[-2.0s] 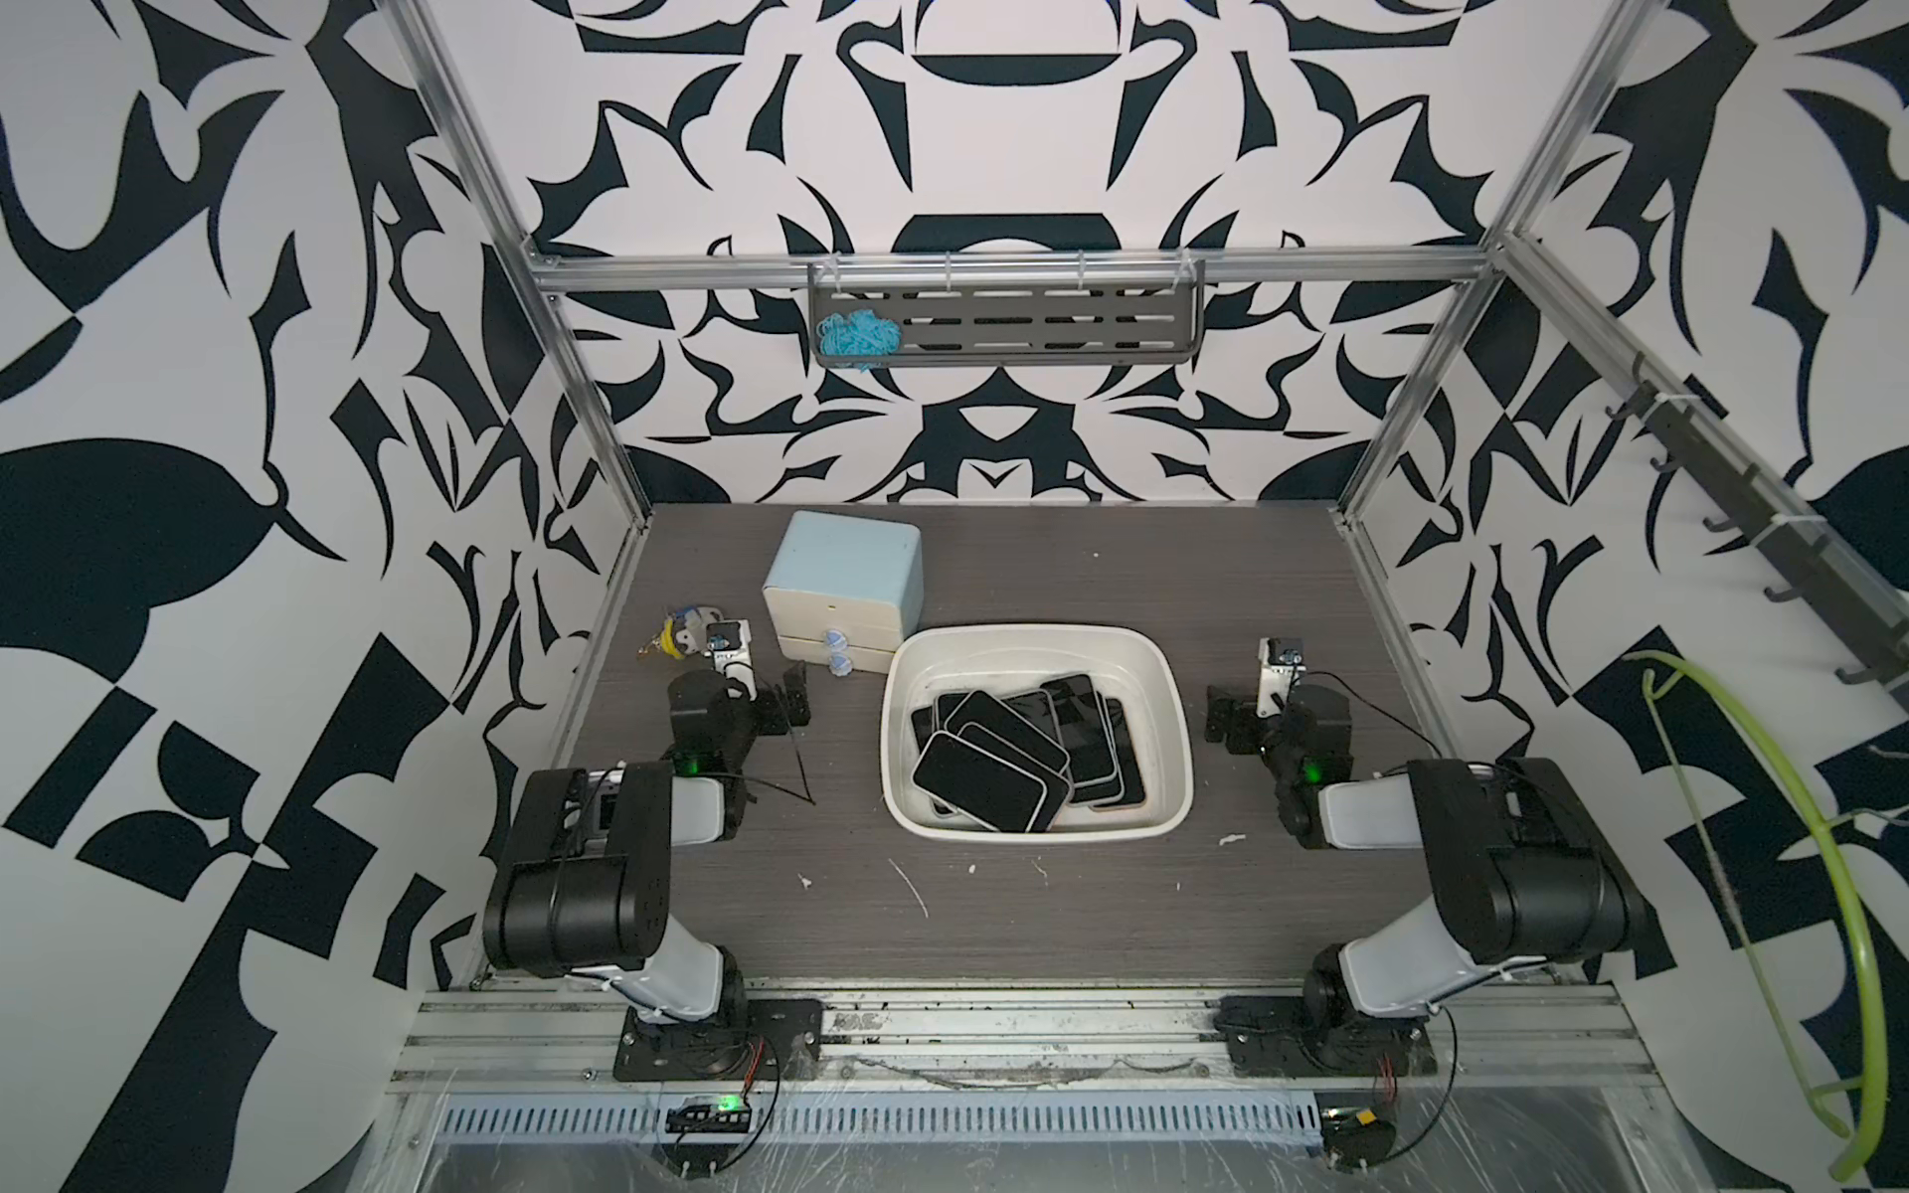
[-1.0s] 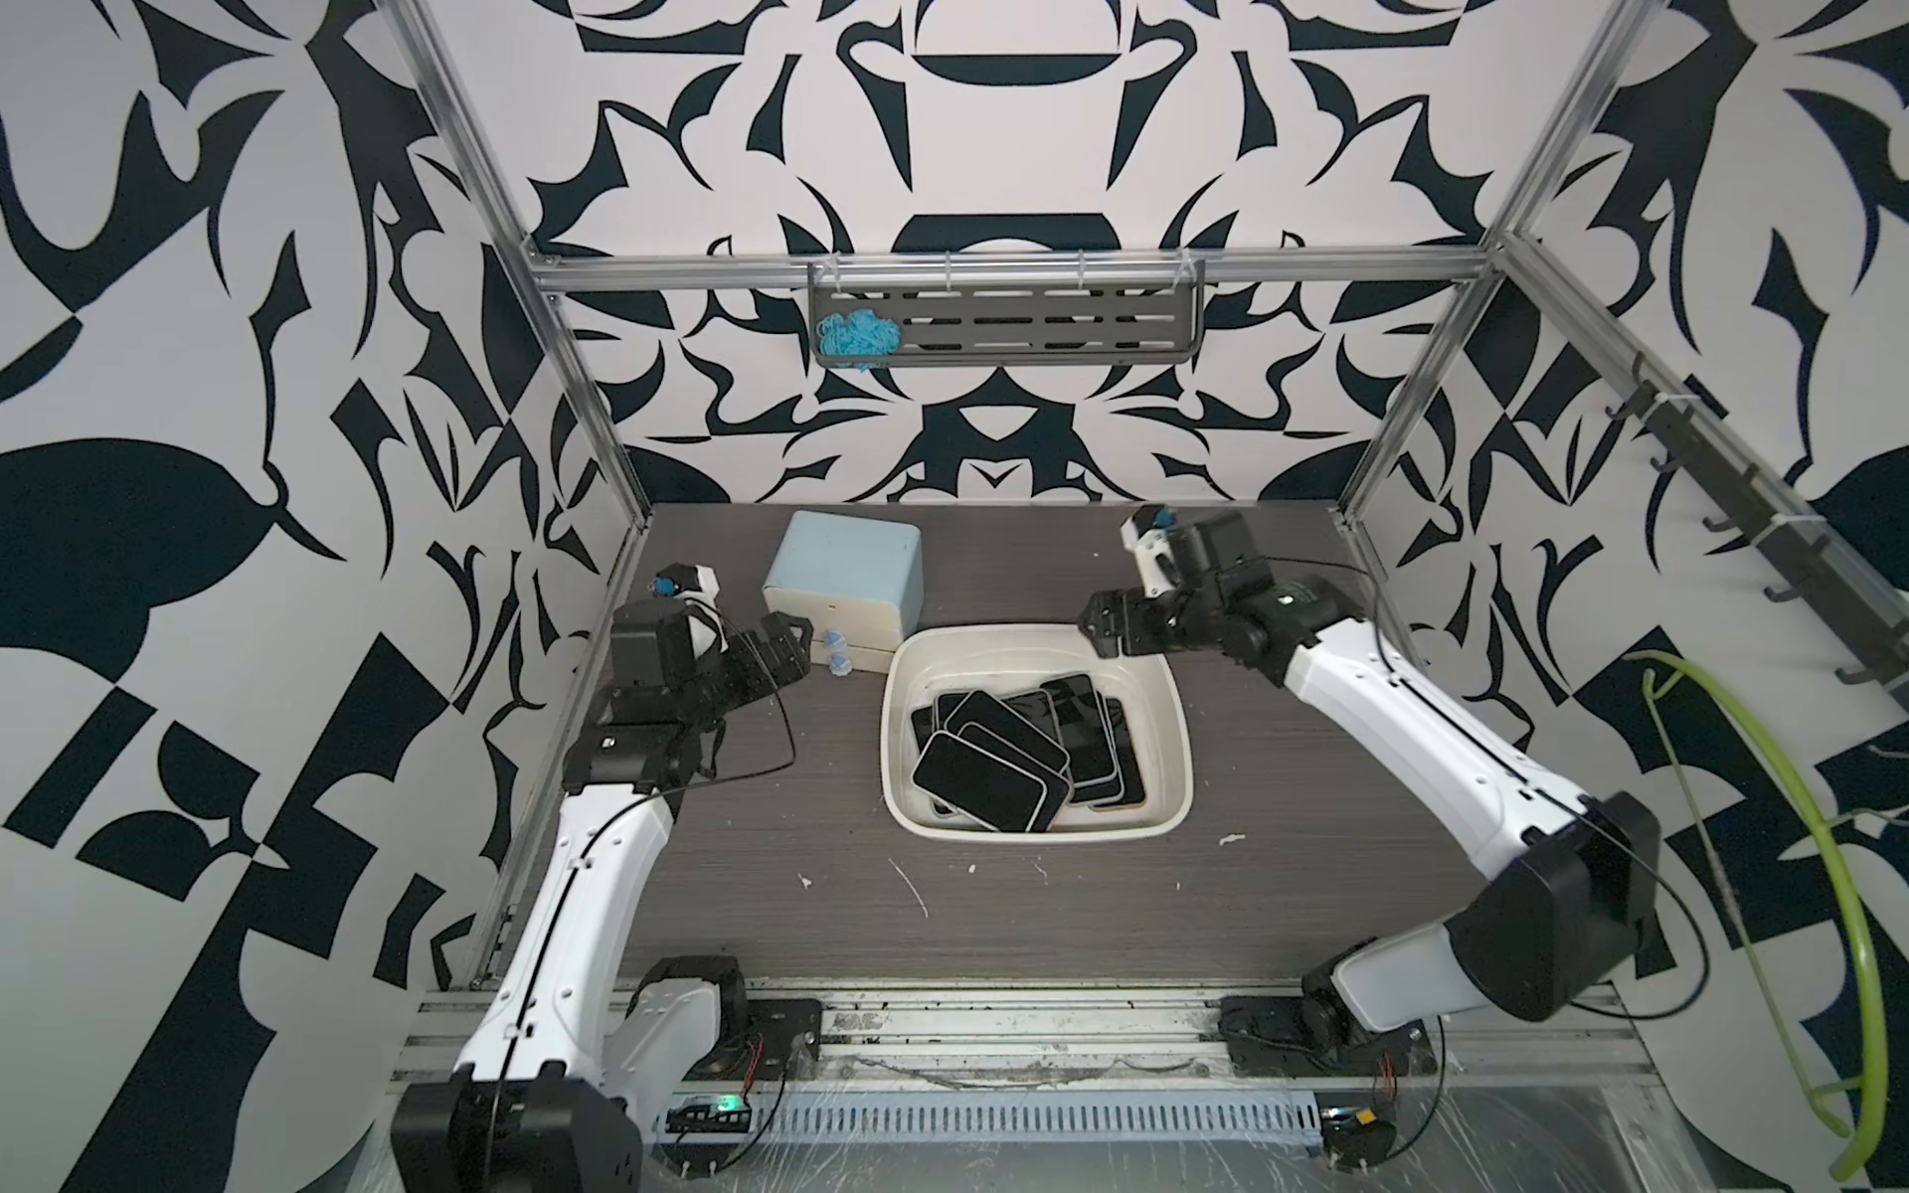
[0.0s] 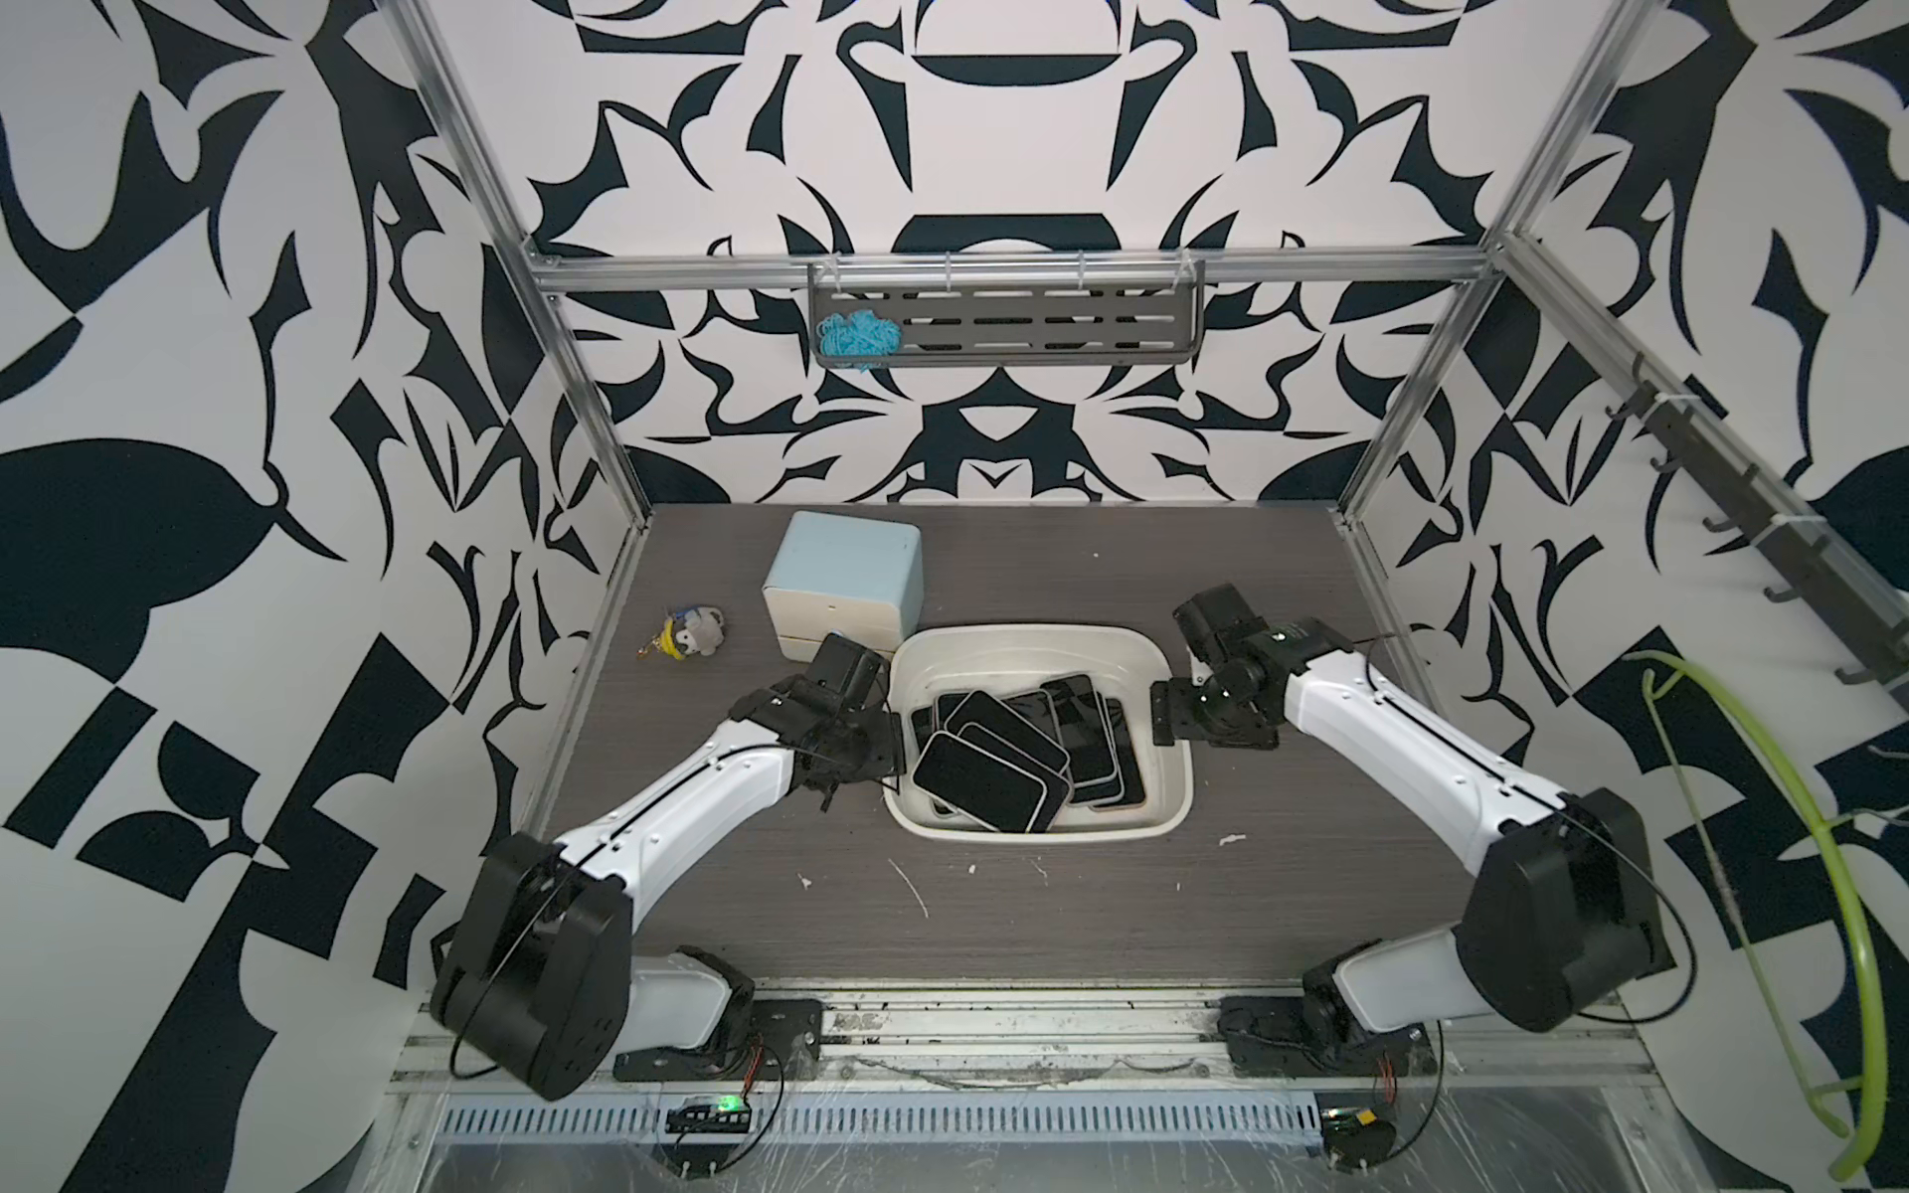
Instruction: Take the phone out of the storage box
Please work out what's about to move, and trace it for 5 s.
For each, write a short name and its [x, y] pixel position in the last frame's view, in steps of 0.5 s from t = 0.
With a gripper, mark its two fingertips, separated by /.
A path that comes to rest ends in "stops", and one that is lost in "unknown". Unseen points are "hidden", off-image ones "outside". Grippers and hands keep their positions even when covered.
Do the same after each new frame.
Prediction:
white storage box: [1035, 731] [1043, 728] [1058, 714] [1077, 687] stops
black phone with white rim: [981, 781] [985, 779] [999, 762] [1020, 729] [1023, 725] [1023, 725] [1023, 725] [1023, 725] [1023, 725] [1023, 722] [1038, 701]
black phone with thin rim: [1008, 769] [1012, 767] [1025, 752] [1044, 723] stops
black phone with silver rim: [1008, 737] [1013, 734] [1028, 719] [1047, 690] stops
black phone with silver rim: [966, 746] [971, 742] [986, 725] [1006, 696] stops
black phone with pinkish rim: [1032, 746] [1037, 743] [1051, 729] [1068, 702] stops
left gripper: [901, 772]/[901, 722] [919, 759]/[921, 715] [944, 735]/[950, 696] [961, 700]/[967, 661] [931, 749]/[928, 701] [892, 787]/[899, 739] [884, 797]/[893, 746] [878, 806]/[887, 753] [877, 818]/[886, 764] [886, 815]/[893, 764] [901, 798]/[907, 747]
right gripper: [1157, 740]/[1154, 689] [1154, 746]/[1153, 696] [1172, 721]/[1172, 670] [1172, 666]/[1172, 616] [1032, 728]/[1077, 698] [1000, 745]/[1047, 711] [988, 743]/[1036, 707] [990, 745]/[1038, 707] [990, 746]/[1036, 707] [990, 743]/[1035, 704] [1004, 716]/[1051, 679]

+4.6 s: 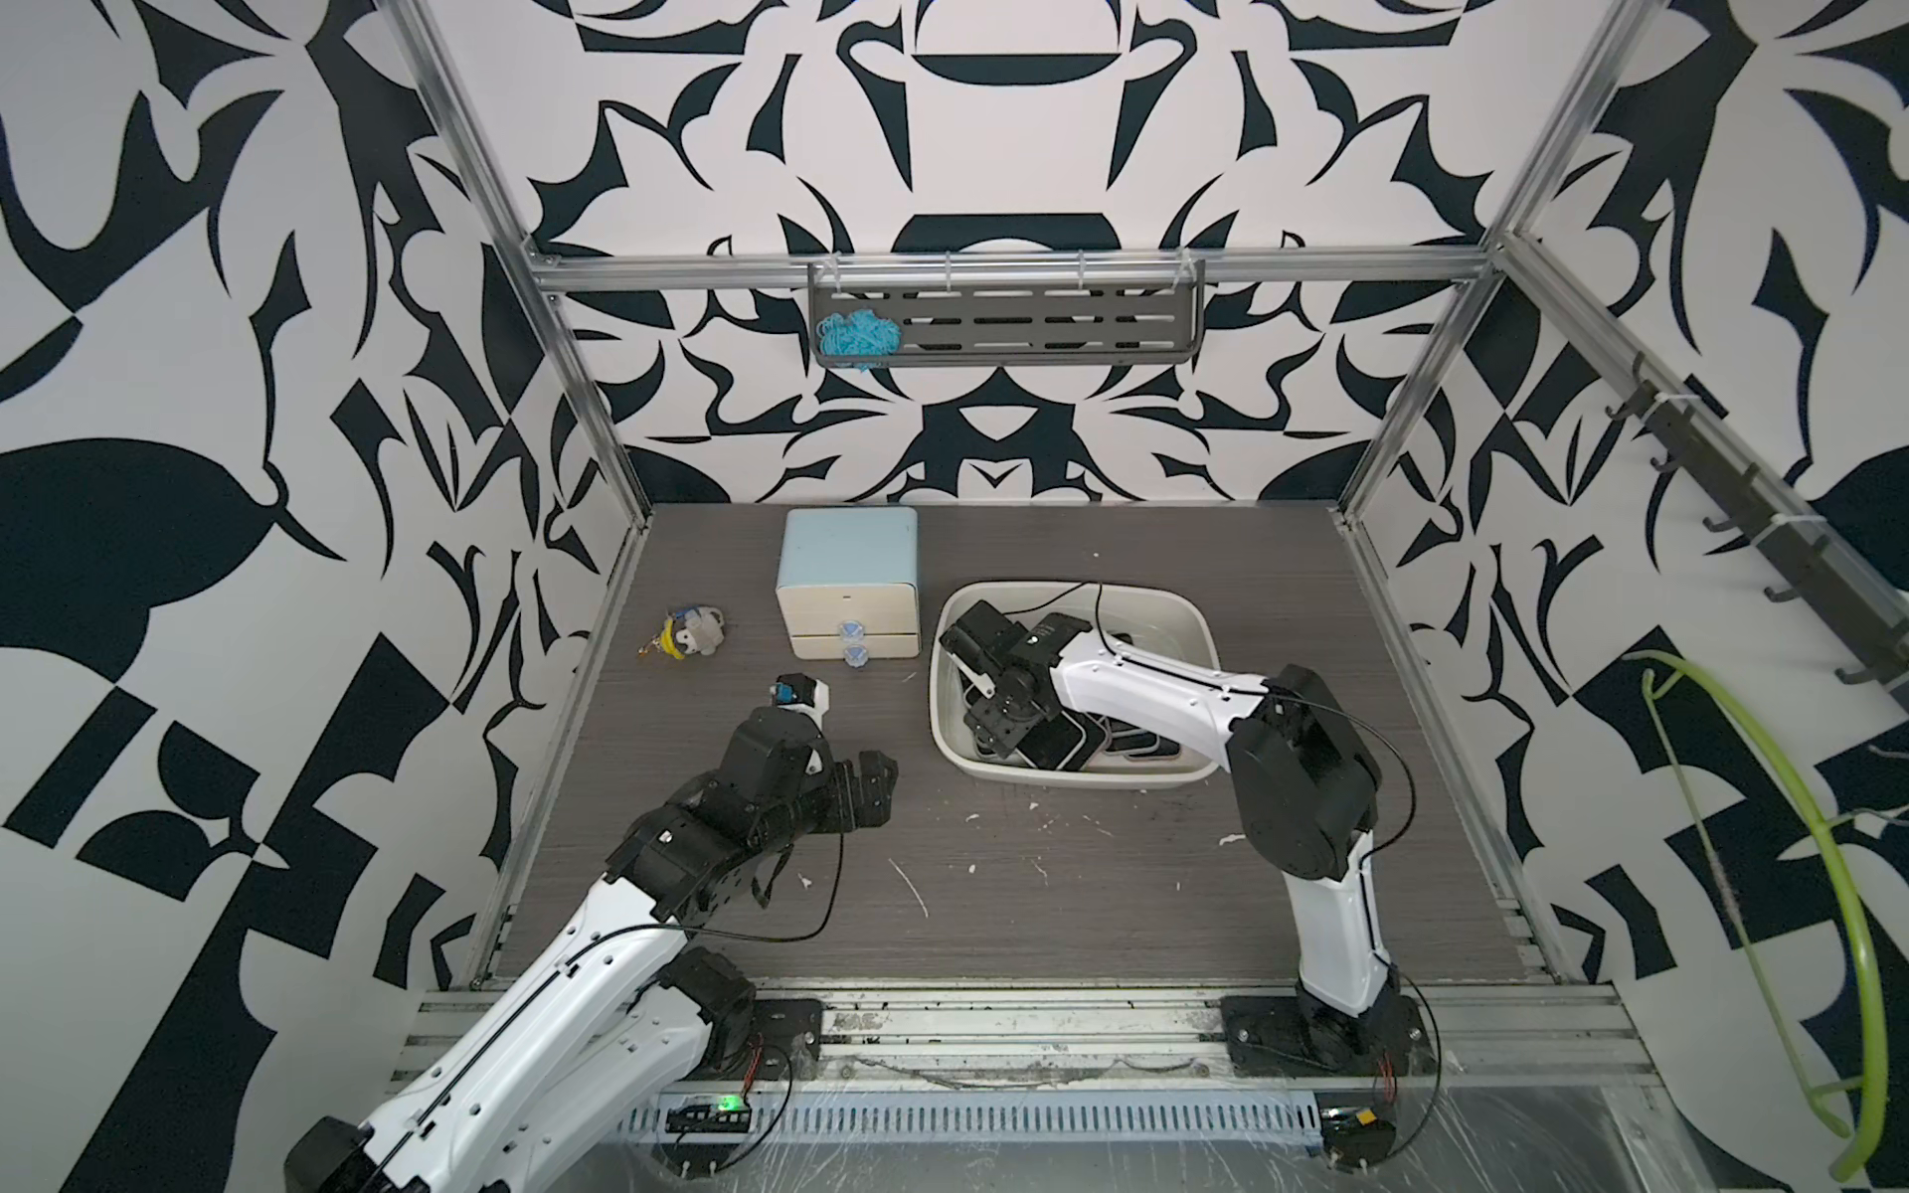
black phone with white rim: [1023, 722] [1042, 696] [1059, 715] [1073, 802] [1082, 886] [1064, 876] stops
left gripper: [889, 814]/[895, 764] [904, 794]/[910, 743] [918, 779]/[925, 730] [933, 773]/[942, 728] [934, 786]/[945, 744] [922, 799]/[934, 758] [920, 799]/[933, 760] [912, 800]/[926, 760] [898, 813]/[912, 768] [901, 814]/[912, 770] [914, 800]/[921, 758]
right gripper: [990, 743]/[1035, 704] [1007, 709]/[1056, 672] [1022, 719]/[1077, 689] [1034, 794]/[1099, 778] [1038, 877]/[1109, 862] [1022, 878]/[1100, 870] [1011, 823]/[1094, 814] [1020, 727]/[1074, 693] [1009, 732]/[1064, 693] [1013, 726]/[1063, 689] [1020, 718]/[1069, 687]

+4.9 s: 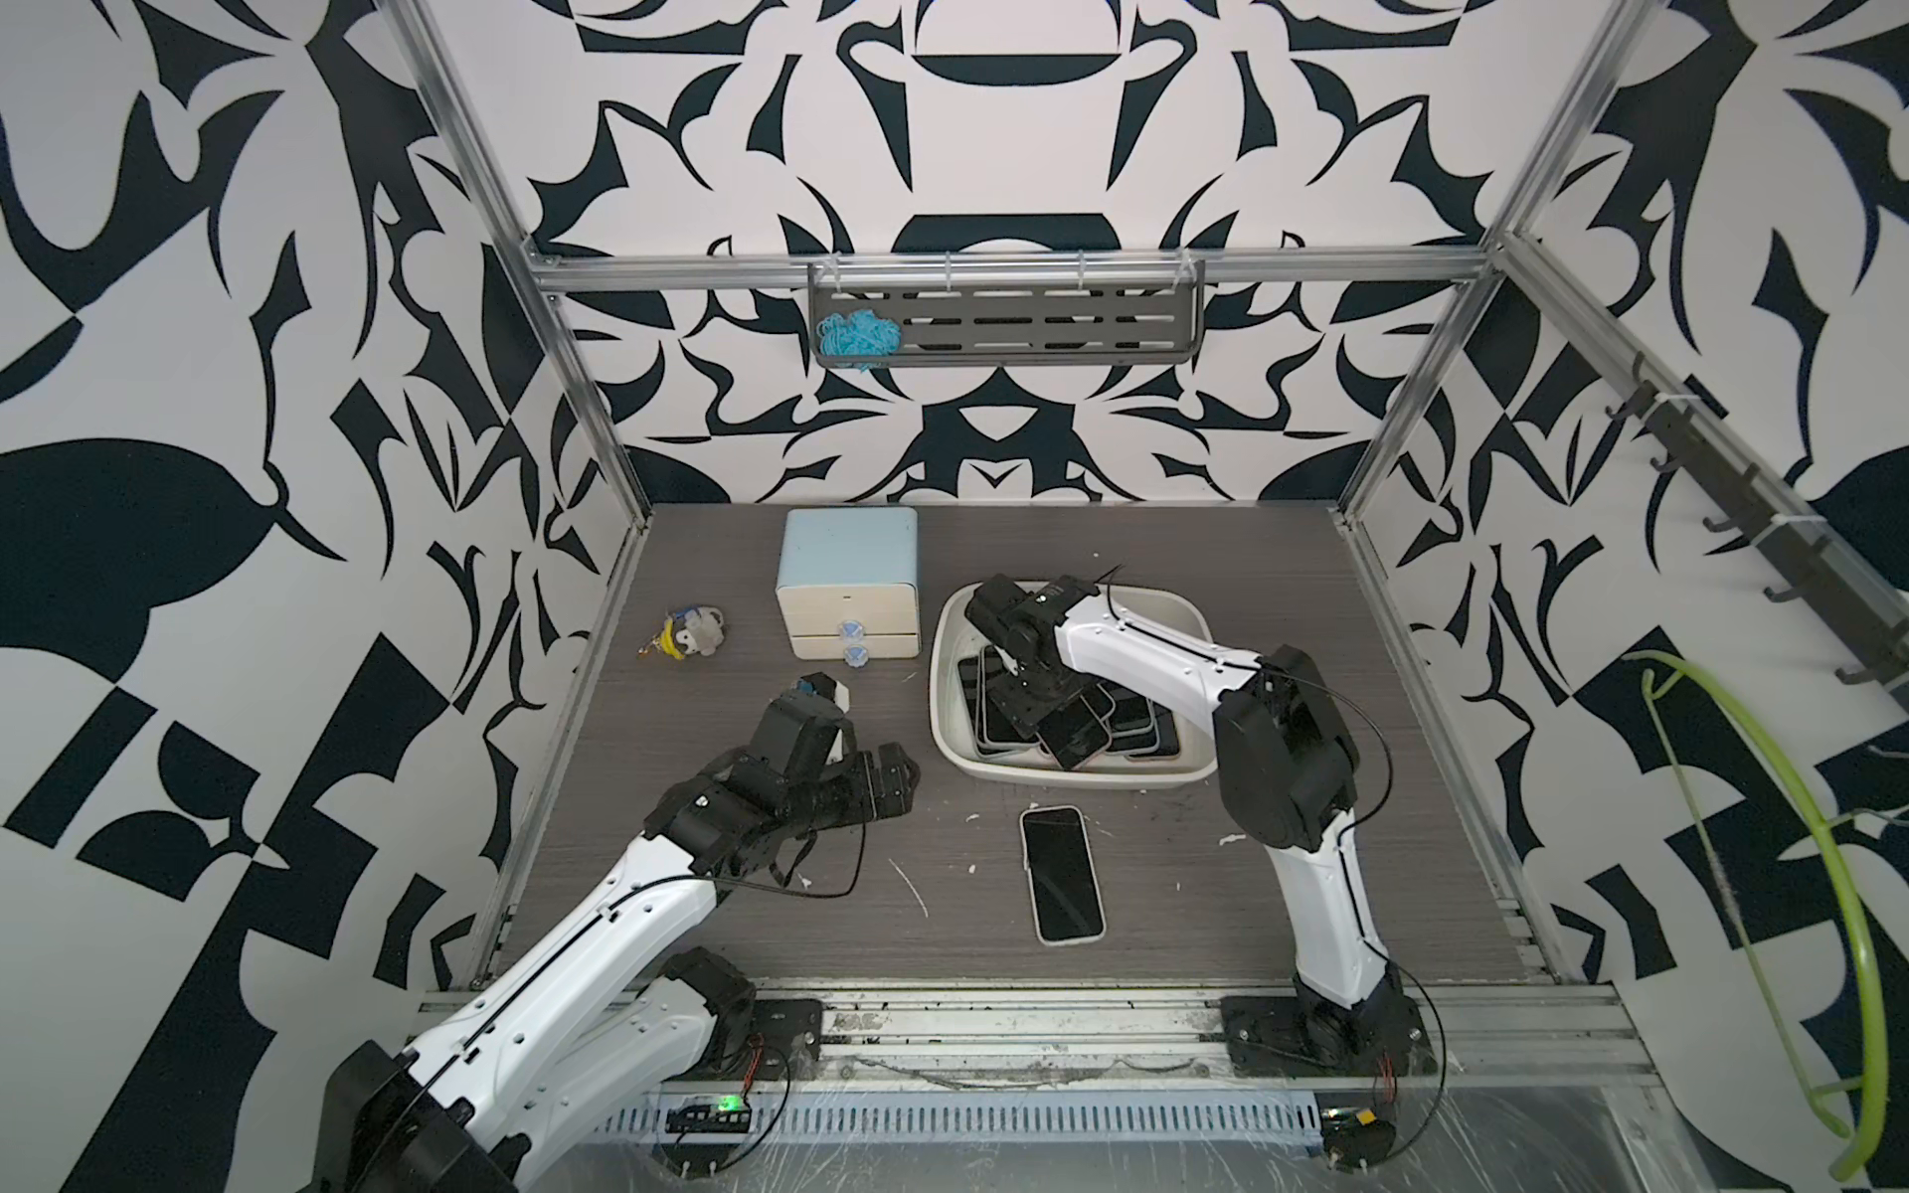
black phone with thin rim: [1053, 716] [1069, 702] [1090, 685] [1118, 722] [1152, 835] [1159, 887] [1139, 877] stops
left gripper: [910, 805]/[916, 764] [932, 777]/[940, 735] [954, 748]/[959, 704] [961, 746]/[967, 700] [954, 769]/[969, 720] [944, 783]/[962, 730] [922, 801]/[938, 745] [929, 783]/[943, 732] [948, 753]/[960, 712] [929, 777]/[943, 735] [918, 781]/[930, 740]
right gripper: [1017, 722]/[1065, 689] [1031, 701]/[1083, 677] [1054, 681]/[1111, 663] [1083, 715]/[1146, 701] [1115, 824]/[1186, 814] [1120, 873]/[1195, 864] [1102, 866]/[1175, 859] [1082, 790]/[1143, 773] [1060, 693]/[1107, 660] [1034, 685]/[1082, 652] [1029, 681]/[1077, 648]

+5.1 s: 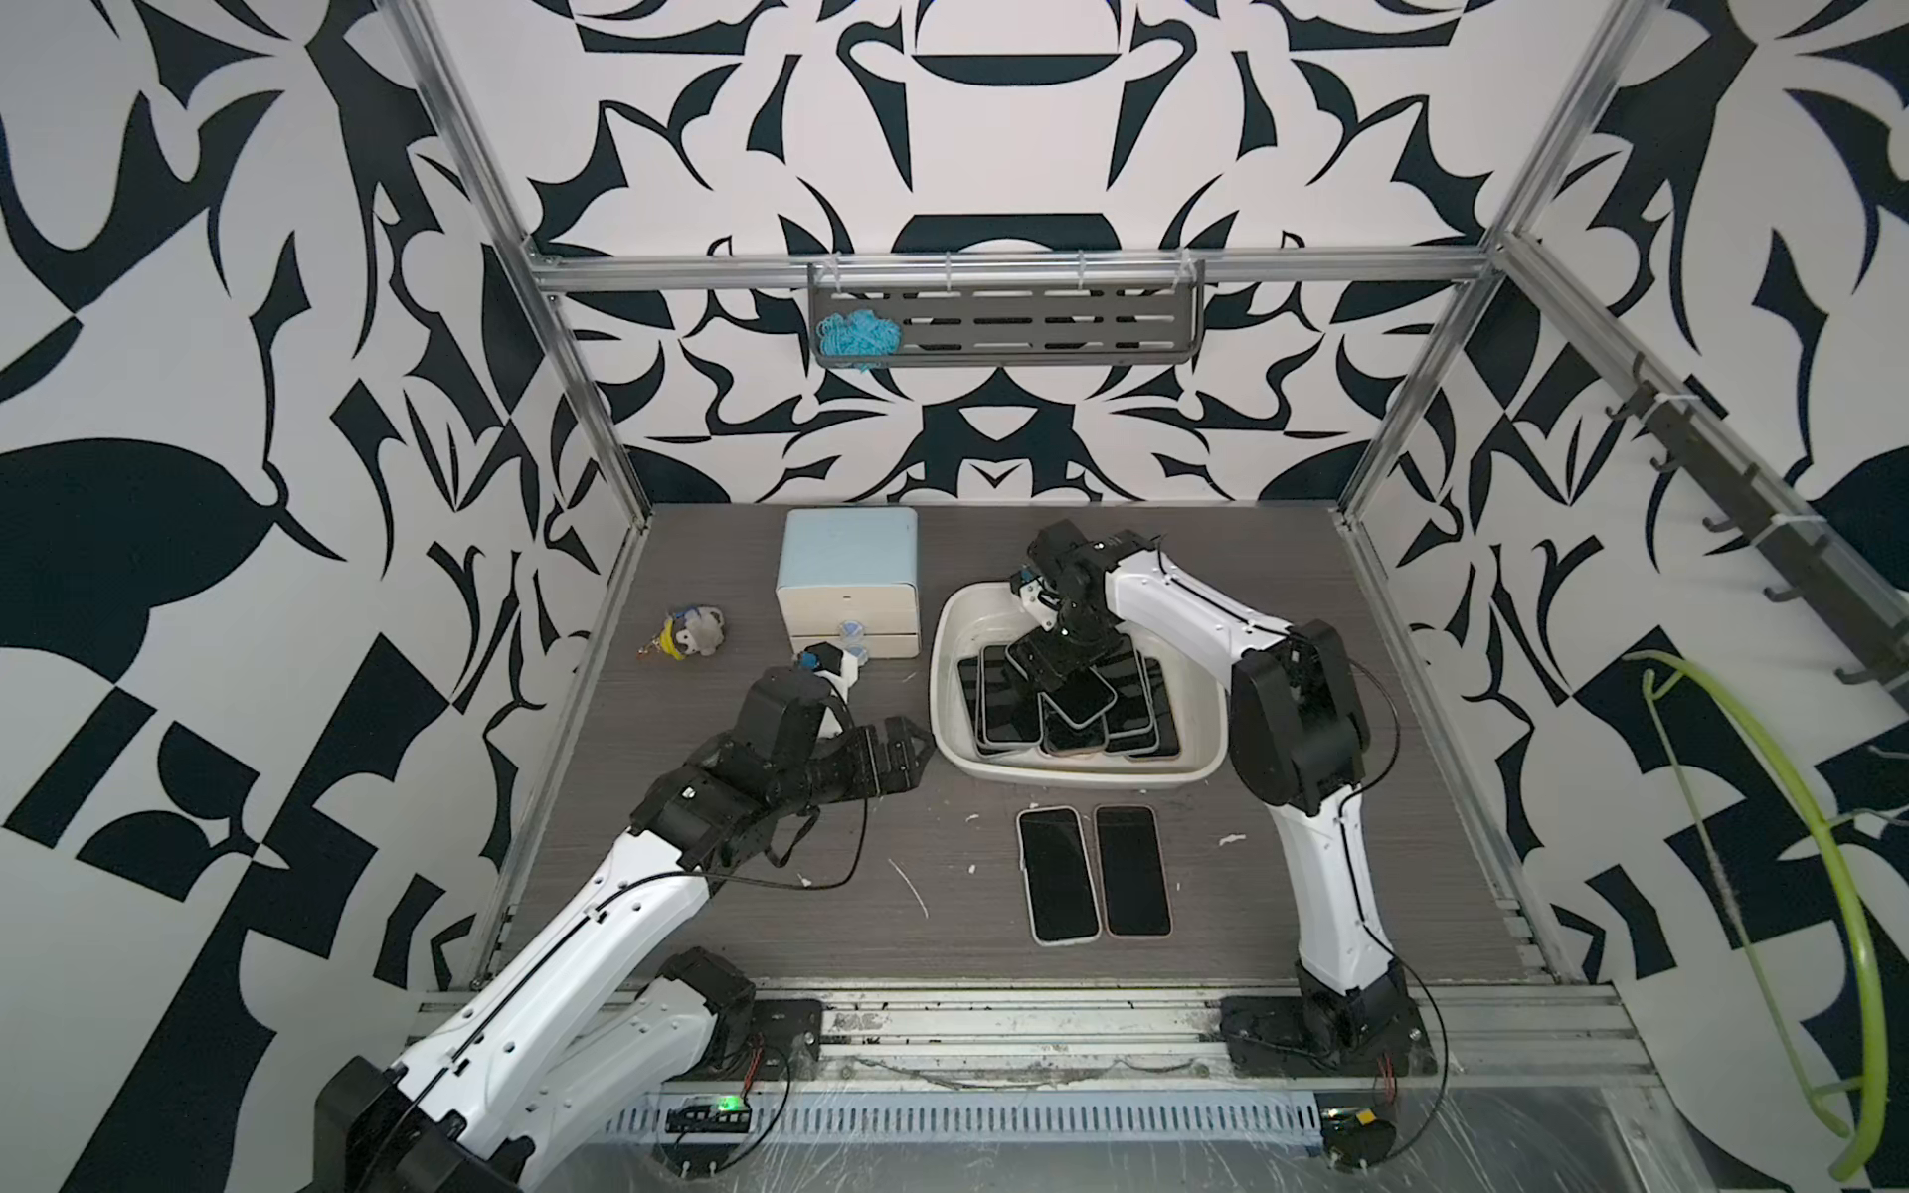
black phone with silver rim: [1062, 677] [1104, 696] [1195, 817] [1225, 865] [1196, 856] stops
right gripper: [1029, 680]/[1077, 647] [1068, 694]/[1123, 671] [1157, 808]/[1226, 797] [1184, 853]/[1260, 847] [1157, 844]/[1229, 838] [1160, 847]/[1232, 841] [1154, 850]/[1238, 844] [1147, 834]/[1232, 827] [1151, 784]/[1223, 775] [1026, 689]/[1089, 674] [972, 700]/[1041, 692]

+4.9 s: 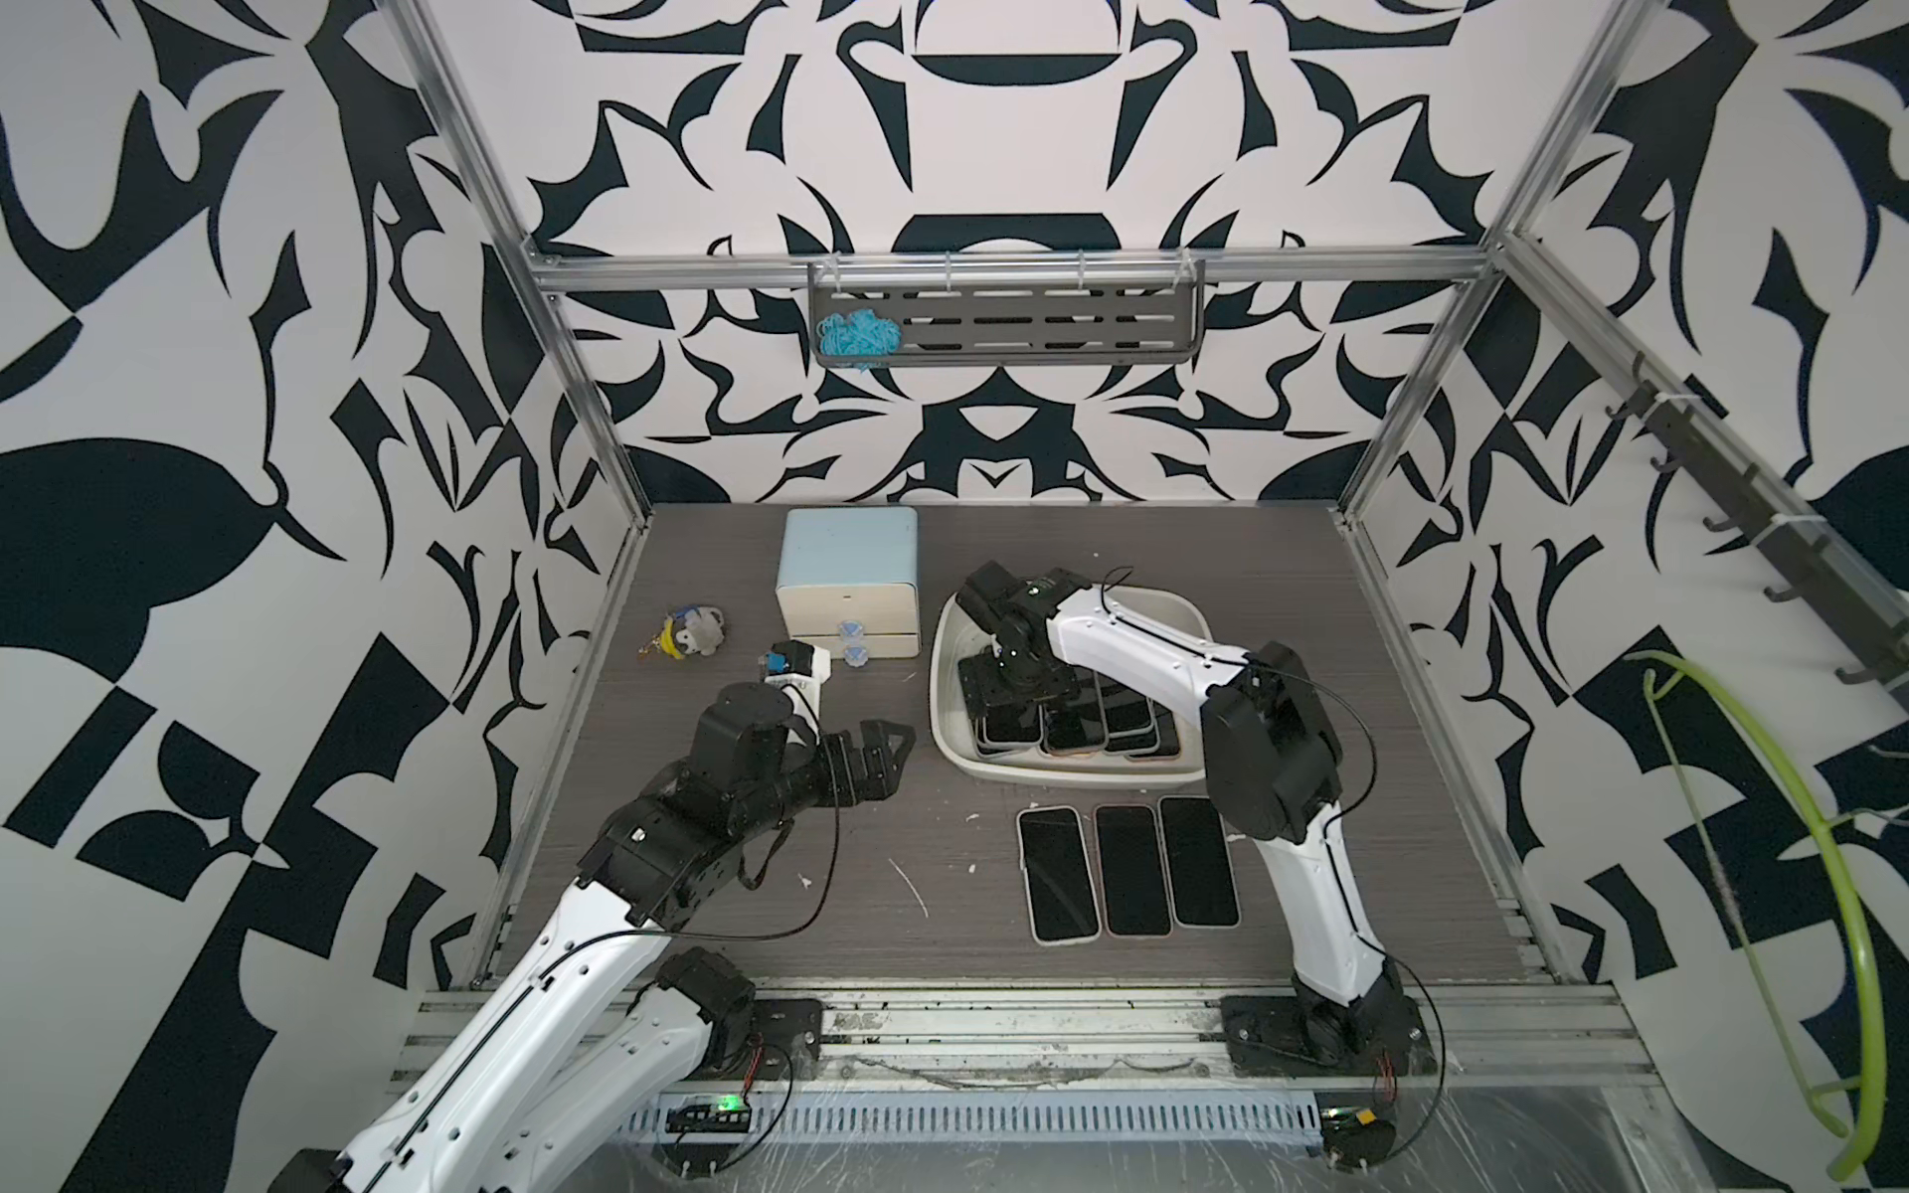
black phone with silver rim: [1008, 692] [1008, 692] [1014, 668] [1020, 677] [966, 847] [975, 859] stops
left gripper: [895, 787]/[913, 734] [889, 796]/[907, 743] [889, 796]/[907, 743] [892, 793]/[910, 740] [874, 799]/[892, 740] [865, 814]/[880, 758] [865, 815]/[879, 758] [865, 806]/[877, 750] [891, 769]/[900, 715] [923, 756]/[935, 705] [904, 775]/[919, 719]
right gripper: [972, 701]/[1041, 692] [972, 698]/[1038, 689] [978, 671]/[1044, 662] [984, 677]/[1053, 668] [931, 859]/[999, 841] [937, 871]/[1008, 856] [928, 880]/[1004, 864] [907, 869]/[997, 849] [1002, 707]/[1082, 694] [1038, 683]/[1108, 671] [1033, 688]/[1102, 676]

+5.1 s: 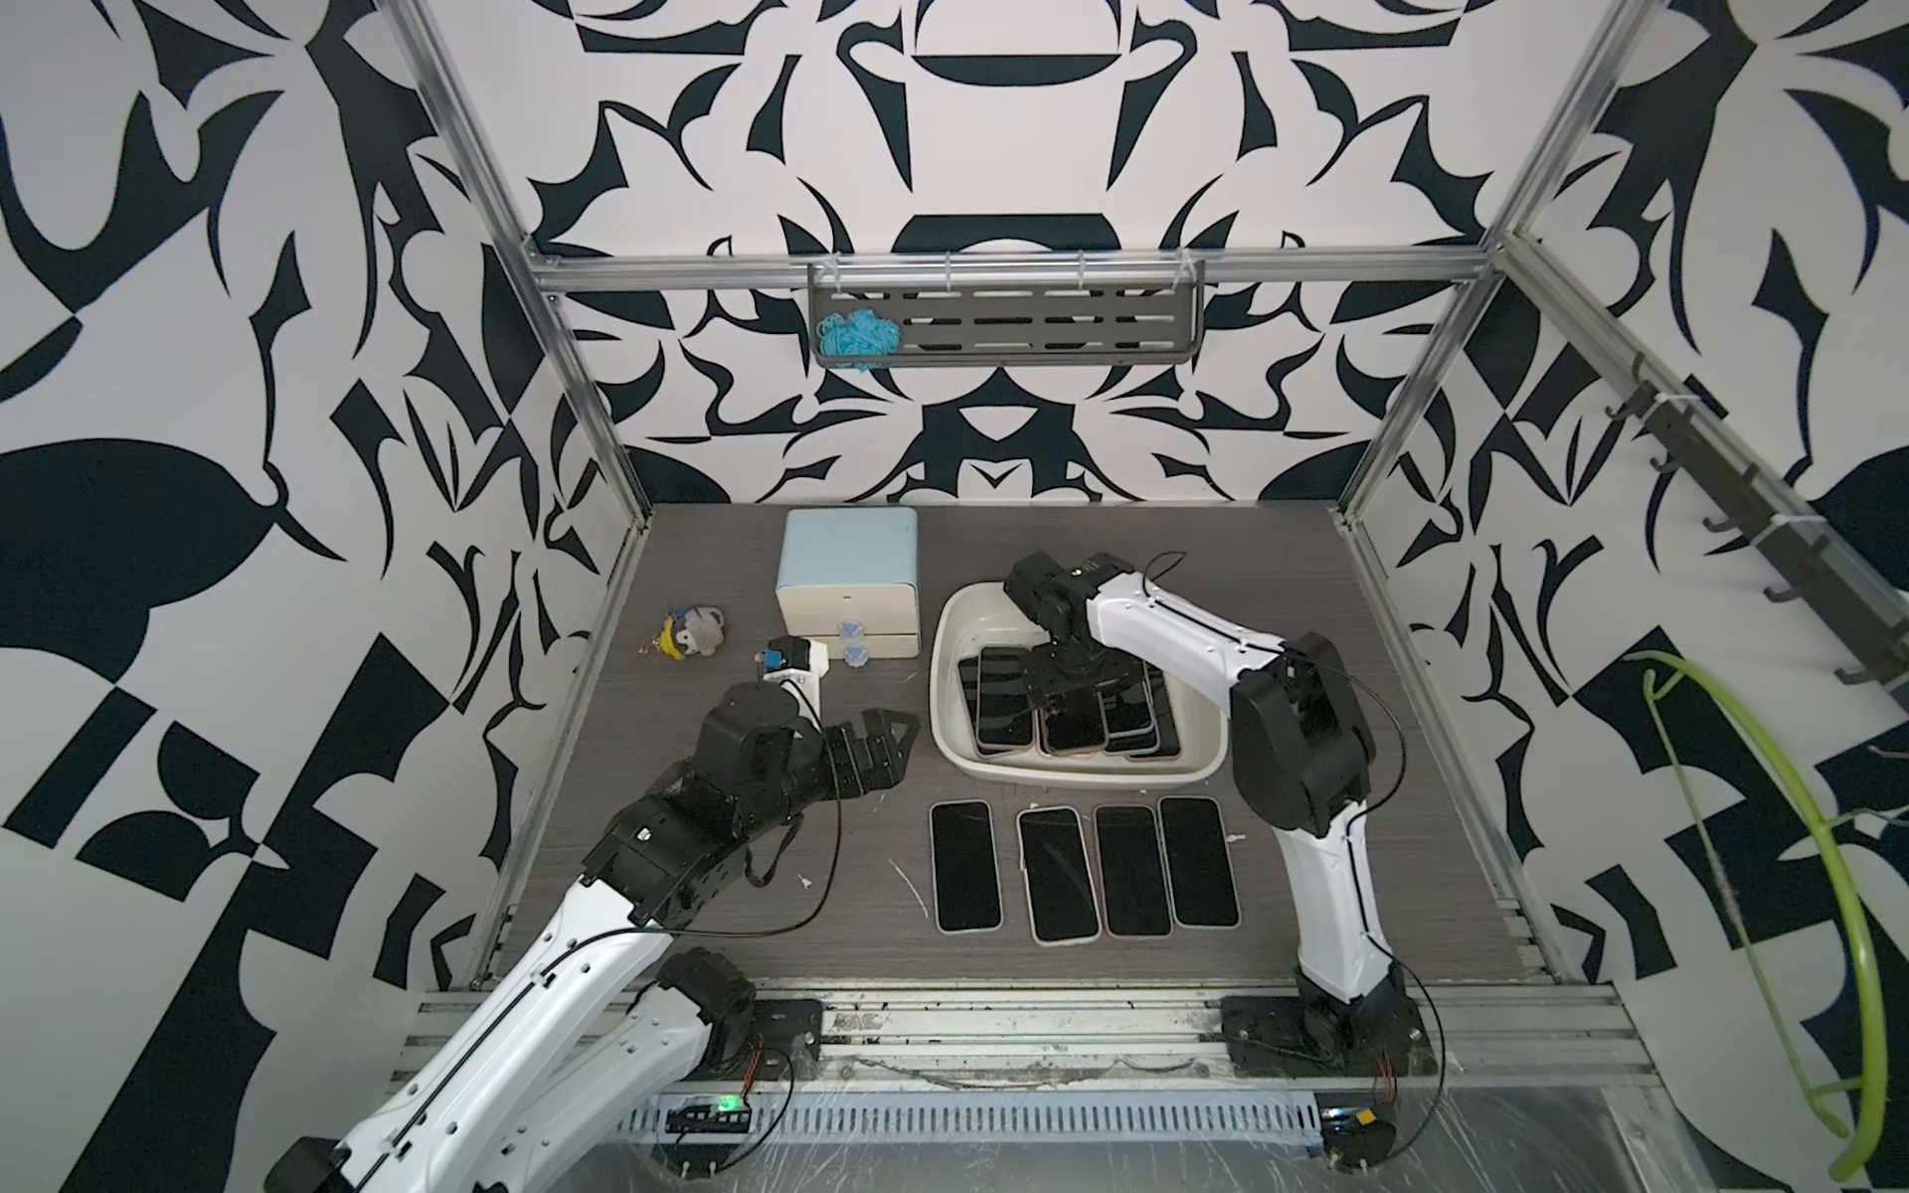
right gripper: [1032, 689]/[1101, 677] [1029, 692]/[1098, 680] [1029, 692]/[1098, 680] [1032, 699]/[1101, 684] [1035, 707]/[1104, 689] [1037, 698]/[1106, 680] [1036, 702]/[1104, 684] [1035, 704]/[1103, 686] [1035, 704]/[1101, 686] [1092, 635]/[1148, 623] [1059, 695]/[1127, 674]

